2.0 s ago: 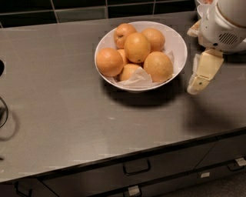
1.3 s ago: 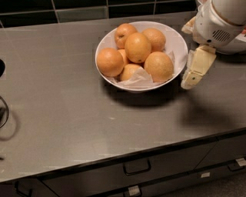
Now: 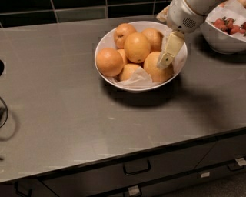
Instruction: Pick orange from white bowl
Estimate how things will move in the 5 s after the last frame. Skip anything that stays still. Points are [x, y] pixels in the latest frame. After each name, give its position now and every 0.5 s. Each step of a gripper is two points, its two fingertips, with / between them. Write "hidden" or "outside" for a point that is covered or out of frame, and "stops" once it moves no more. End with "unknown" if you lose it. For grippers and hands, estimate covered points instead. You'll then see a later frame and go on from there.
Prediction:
robot gripper: [160, 67]/[158, 18] [154, 64]/[150, 15] [148, 61]/[142, 14] [144, 61]/[139, 20] [143, 62]/[138, 23] [142, 62]/[138, 25] [139, 63]/[137, 26] [135, 63]/[135, 27] [133, 63]/[135, 28] [132, 64]/[136, 31] [132, 65]/[136, 32]

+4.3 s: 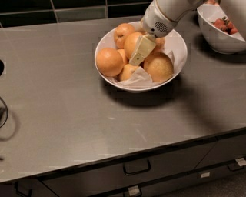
orange: [137, 47] [137, 47] [137, 47] [137, 47] [137, 47] [137, 47] [137, 47] [137, 47] [137, 47] [138, 46] [140, 42]
robot gripper: [133, 64]/[136, 30] [132, 65]/[136, 32] [132, 64]/[136, 32] [132, 64]/[136, 32] [131, 65]/[136, 32] [131, 65]/[136, 34] [130, 62]/[136, 37] [130, 62]/[136, 38] [130, 62]/[136, 38] [131, 61]/[137, 36] [133, 57]/[139, 32]

